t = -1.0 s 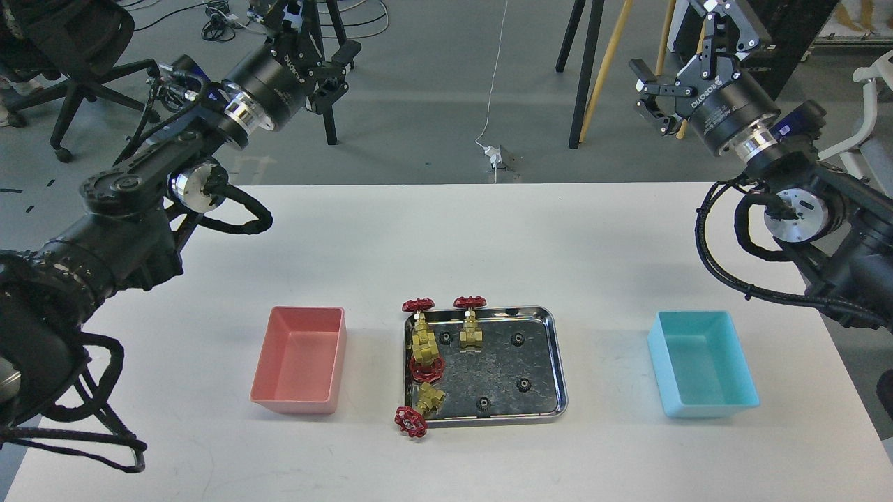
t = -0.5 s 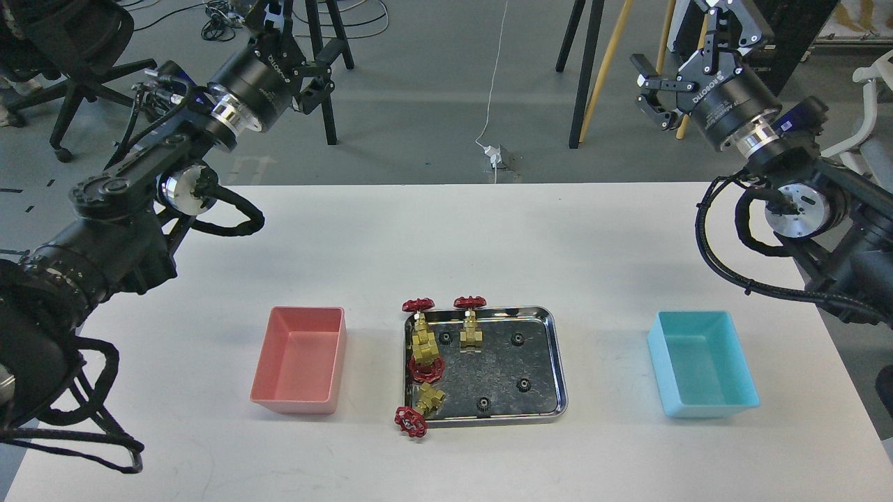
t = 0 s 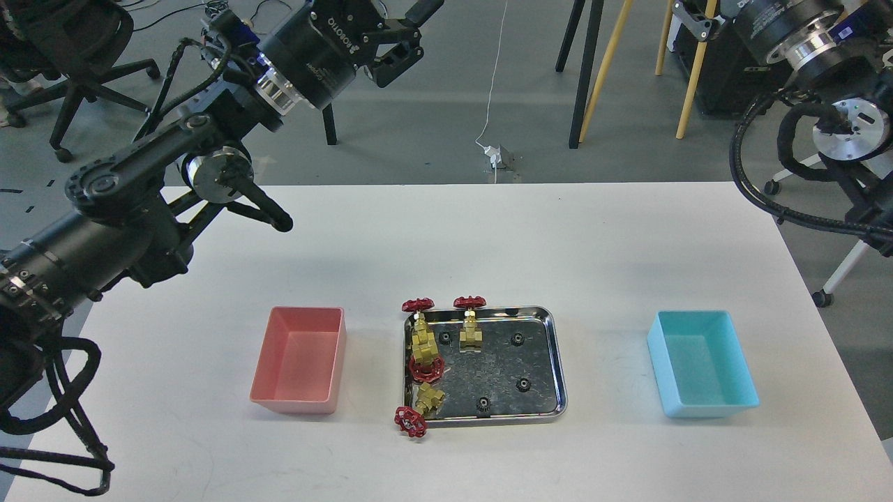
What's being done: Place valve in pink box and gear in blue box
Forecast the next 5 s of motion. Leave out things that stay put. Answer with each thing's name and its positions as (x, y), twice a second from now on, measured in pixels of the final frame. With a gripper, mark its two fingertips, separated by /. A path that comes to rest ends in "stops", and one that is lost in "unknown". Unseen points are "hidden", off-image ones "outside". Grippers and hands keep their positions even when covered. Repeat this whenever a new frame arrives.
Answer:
brass valve with red handwheel: (426, 363) (426, 363) (426, 363) (426, 363) (426, 363) (426, 363) (426, 363) (425, 359) (424, 355) (398, 310) (316, 305)
robot's left gripper: outside/(433, 12) (464, 206)/(428, 195) (419, 309)/(397, 267) (428, 344)/(408, 304) (424, 356)/(405, 320) (426, 360)/(410, 331) (420, 364)/(405, 337) (419, 360)/(410, 344) (414, 353)/(410, 347) (396, 300)/(392, 294) (297, 303)/(292, 298)
robot's right gripper: outside outside outside outside outside outside outside outside/(728, 6) outside/(730, 11) stops

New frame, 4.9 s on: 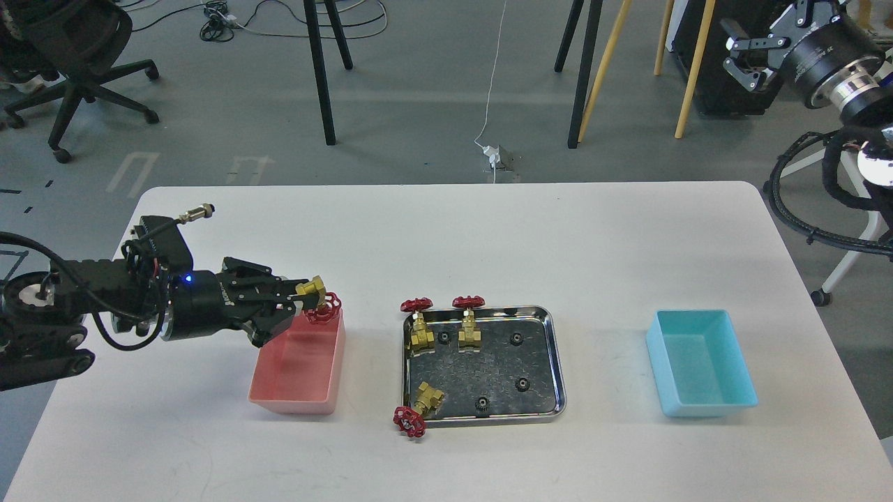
brass valve with red handwheel: (320, 298) (300, 335) (301, 364) (300, 384) stops
robot's left gripper: (307, 297)/(303, 291) (292, 339)/(277, 320) (297, 311)/(273, 284) (318, 133)/(291, 137) (369, 10)/(388, 64) (384, 33)/(407, 86) (396, 50)/(418, 101) (394, 56)/(417, 107) (392, 60)/(414, 111) (390, 63)/(413, 114) (389, 69)/(412, 119)
robot's right gripper: outside/(727, 16) outside/(727, 17) outside/(714, 29) (578, 78)/(599, 122) (488, 273)/(528, 249) (490, 383)/(510, 342) (500, 378)/(513, 348) (498, 387)/(511, 358) (510, 398)/(522, 368) (514, 394)/(521, 376) (511, 384)/(513, 380)

